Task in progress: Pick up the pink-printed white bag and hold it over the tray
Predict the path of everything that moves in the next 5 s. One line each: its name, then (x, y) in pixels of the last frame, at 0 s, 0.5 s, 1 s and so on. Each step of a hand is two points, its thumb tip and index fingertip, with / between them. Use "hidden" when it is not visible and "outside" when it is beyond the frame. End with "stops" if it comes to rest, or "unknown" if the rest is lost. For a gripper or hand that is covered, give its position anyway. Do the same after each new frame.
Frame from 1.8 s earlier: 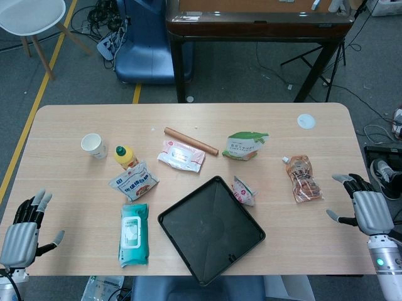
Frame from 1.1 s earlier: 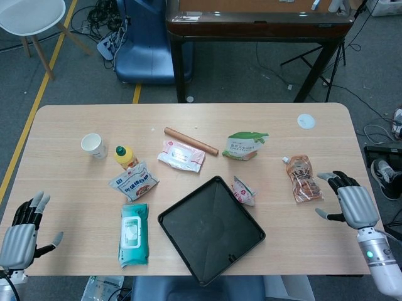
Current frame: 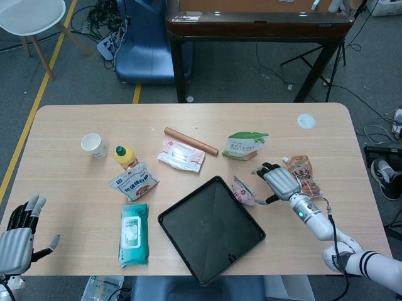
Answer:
pink-printed white bag: (243, 193) (243, 193) (243, 192) (243, 192) (243, 191) (242, 191) (238, 189) (235, 188) (235, 188) stops
left robot hand: (58, 236)/(45, 199) (59, 236)/(45, 199) (59, 236)/(45, 199) (60, 236)/(46, 199) (61, 236)/(48, 198) stops
right robot hand: (255, 201)/(252, 172) (249, 202)/(244, 175) (245, 204)/(239, 177) (246, 204)/(237, 178) (251, 203)/(237, 180) (252, 199)/(241, 179) (250, 197)/(241, 178) (249, 194)/(243, 176) (251, 193)/(243, 175) (253, 192)/(241, 177) (249, 189)/(237, 178)

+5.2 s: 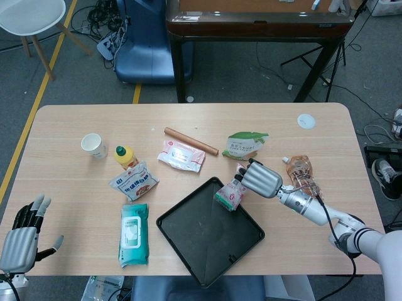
pink-printed white bag: (234, 189) (229, 187) (230, 187) (231, 187) (231, 186) (232, 186) (242, 187) (242, 192) (243, 196) (243, 198) (238, 194)
right robot hand: (247, 187)/(236, 177) (239, 187)/(227, 179) (240, 187)/(228, 179) (239, 188)/(228, 180) (239, 187)/(227, 179) (243, 187)/(232, 176) (258, 189)/(250, 174) (259, 198)/(251, 179) (259, 203)/(252, 183) (258, 206)/(252, 185) (256, 206)/(246, 180)

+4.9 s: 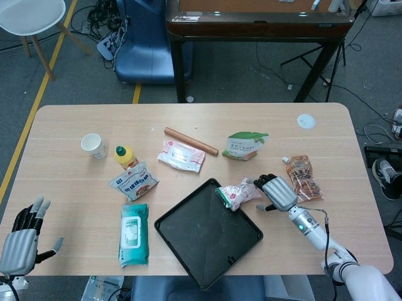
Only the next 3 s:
pink-printed white bag: (238, 194) (238, 194) (239, 194) (242, 196) (249, 196) (245, 199) (244, 201)
right robot hand: (257, 207)/(247, 181) (253, 204)/(241, 176) (242, 204)/(225, 177) (239, 204)/(230, 185) (247, 204)/(239, 185) (241, 213)/(227, 184) (254, 206)/(244, 172)

